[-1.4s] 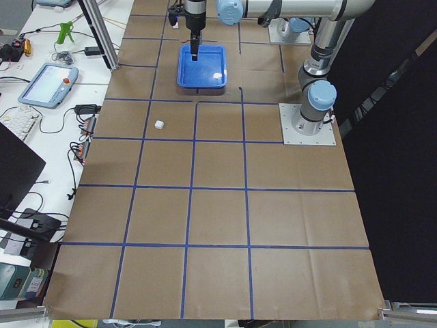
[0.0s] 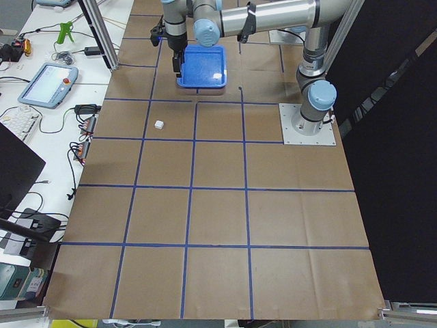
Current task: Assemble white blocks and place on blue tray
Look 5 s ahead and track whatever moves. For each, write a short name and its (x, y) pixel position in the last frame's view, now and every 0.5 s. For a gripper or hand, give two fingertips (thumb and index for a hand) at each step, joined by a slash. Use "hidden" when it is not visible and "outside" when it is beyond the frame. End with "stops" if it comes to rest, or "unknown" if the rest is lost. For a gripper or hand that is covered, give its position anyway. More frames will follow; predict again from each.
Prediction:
white block: (159, 124) (159, 124) (159, 124) (159, 124) (160, 123) (164, 106) (168, 88) (172, 70) (187, 67) (197, 68) (199, 68)
human hand: outside outside outside outside outside outside outside (13, 20)/(16, 25) (14, 22)/(19, 21) (14, 26)/(21, 23) (14, 32)/(20, 30)
robot's left gripper: (179, 78)/(182, 65) (158, 102)/(162, 89) (156, 119)/(160, 105) (159, 127)/(165, 115) (160, 129)/(166, 118) (161, 125)/(164, 120) (161, 105)/(163, 100) (176, 69)/(178, 64) (195, 65)/(197, 61) (198, 73)/(199, 69) (199, 73)/(201, 69)
robot's right gripper: outside outside outside outside outside outside outside outside outside (185, 8)/(171, 9) (184, 16)/(171, 16)

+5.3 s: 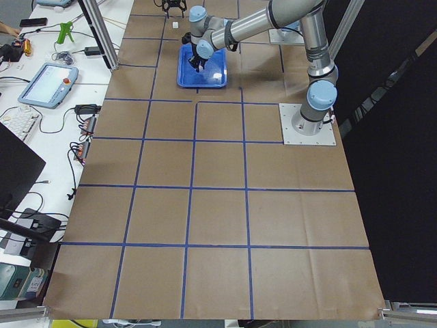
white block: (175, 25) (175, 25) (175, 25) (175, 24) (174, 22) (173, 19) (173, 21) (175, 25) (184, 38) (192, 51) (197, 59)
robot's left gripper: (199, 72)/(203, 70) (200, 69)/(205, 69) (199, 70)/(206, 71) (197, 69)/(207, 70) (190, 63)/(206, 62) (186, 46)/(204, 44) (193, 44)/(210, 37) (198, 53)/(207, 42) (207, 62)/(211, 50) stops
robot's right gripper: (184, 19)/(170, 20) (186, 23)/(173, 24) (186, 25)/(173, 25) (183, 25)/(174, 25) (182, 25)/(175, 25) (178, 21)/(173, 21) (177, 17)/(171, 17) (182, 26)/(176, 26) (194, 39)/(188, 39) (200, 53)/(194, 52) (202, 60)/(196, 60)

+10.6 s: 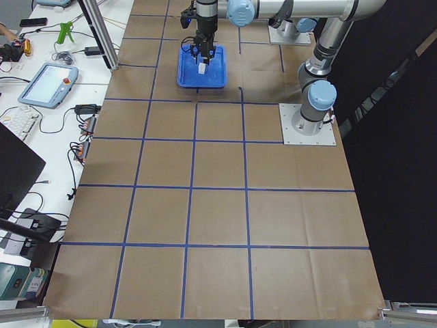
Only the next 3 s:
robot's left gripper: (207, 64)/(210, 52) (206, 64)/(210, 52) (205, 64)/(209, 52) (205, 64)/(209, 52) (205, 64)/(209, 51) (211, 59)/(214, 46) (213, 53)/(214, 39)
robot's right gripper: (209, 66)/(198, 65) (209, 62)/(195, 61) (209, 51)/(195, 48) (206, 35)/(194, 29) (207, 16)/(199, 9) outside outside

